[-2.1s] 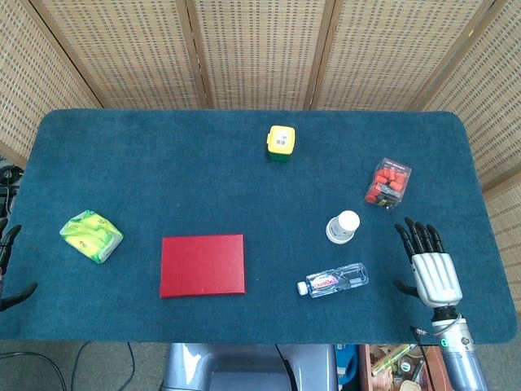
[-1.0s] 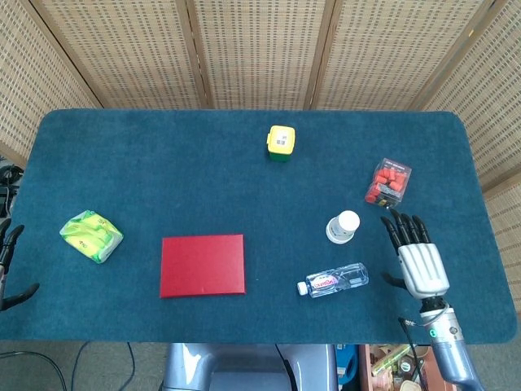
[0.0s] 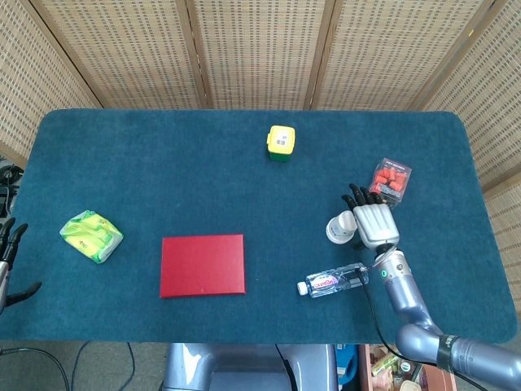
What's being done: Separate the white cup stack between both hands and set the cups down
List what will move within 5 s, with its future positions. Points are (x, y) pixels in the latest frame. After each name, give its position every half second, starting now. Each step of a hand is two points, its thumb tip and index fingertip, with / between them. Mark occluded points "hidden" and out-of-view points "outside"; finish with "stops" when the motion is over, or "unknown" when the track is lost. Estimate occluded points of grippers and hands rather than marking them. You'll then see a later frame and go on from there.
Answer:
white paper cup stack: (343, 227) (342, 229) (341, 230) (334, 225) (326, 210) (315, 200) (308, 198) (308, 198) (295, 194) (267, 195) (260, 199)
white paper cup: (341, 229) (341, 230) (339, 232) (332, 226) (323, 211) (311, 201) (304, 199) (304, 199) (290, 195) (263, 197) (256, 200)
left robot hand: (41, 283)/(27, 224) (43, 282)/(30, 225) (44, 282)/(32, 225) (48, 280)/(35, 223) (60, 271)/(47, 214) (88, 255)/(73, 197) (134, 246)/(119, 190) (186, 241)/(179, 190) (193, 239)/(189, 191) (194, 235)/(190, 191) (200, 226)/(196, 194)
right robot hand: (353, 244)/(342, 196) (350, 245)/(341, 204) (346, 244)/(341, 209) (337, 239)/(336, 206) (326, 224)/(330, 195) (314, 215)/(320, 184) (305, 213)/(313, 182) (305, 213)/(313, 182) (292, 209)/(300, 177) (266, 211)/(272, 178) (258, 213)/(264, 181)

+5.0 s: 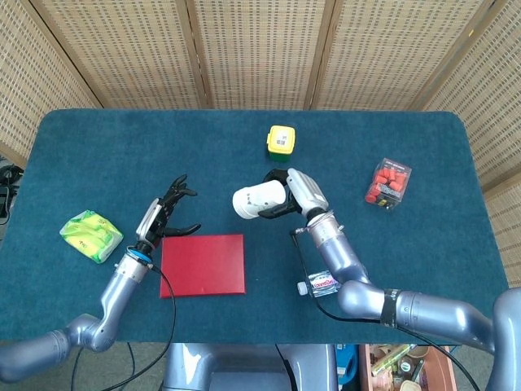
white paper cup stack: (260, 199) (261, 200) (265, 200) (268, 200) (269, 201) (272, 201) (274, 202) (277, 201) (287, 197) (306, 190) (333, 193)
white paper cup: (256, 200) (257, 200) (260, 201) (264, 202) (265, 202) (268, 203) (269, 203) (268, 203) (254, 202) (229, 207) (227, 209)
left robot hand: (200, 226)/(196, 194) (214, 226)/(208, 207) (230, 223)/(223, 208) (240, 222)/(233, 209) (246, 219)/(241, 209) (253, 218)/(246, 207) (257, 217)/(248, 204) (256, 217)/(247, 204) (247, 216)/(237, 206) (227, 214)/(221, 212) (198, 209)/(193, 206)
right robot hand: (258, 213)/(264, 181) (260, 214)/(265, 181) (264, 215)/(269, 182) (267, 215)/(274, 182) (269, 216)/(275, 182) (271, 216)/(277, 183) (273, 216)/(279, 184) (275, 216)/(281, 184) (282, 212)/(289, 181) (301, 204)/(309, 175) (328, 207)/(336, 179)

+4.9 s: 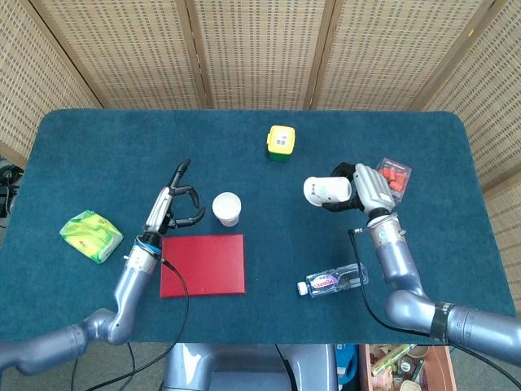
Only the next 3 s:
white paper cup stack: (327, 190) (354, 205) (375, 218) (384, 232) (386, 241) (386, 245) (386, 245)
left robot hand: (204, 208)/(198, 206) (173, 212)/(171, 205) (138, 221)/(140, 201) (116, 231)/(117, 203) (103, 239)/(102, 204) (93, 247)/(89, 205) (85, 253)/(79, 205)
right robot hand: (322, 204)/(331, 176) (352, 219)/(359, 190) (374, 233)/(380, 202) (384, 246)/(389, 214) (387, 255)/(392, 220) (386, 260)/(390, 218) (385, 261)/(388, 215)

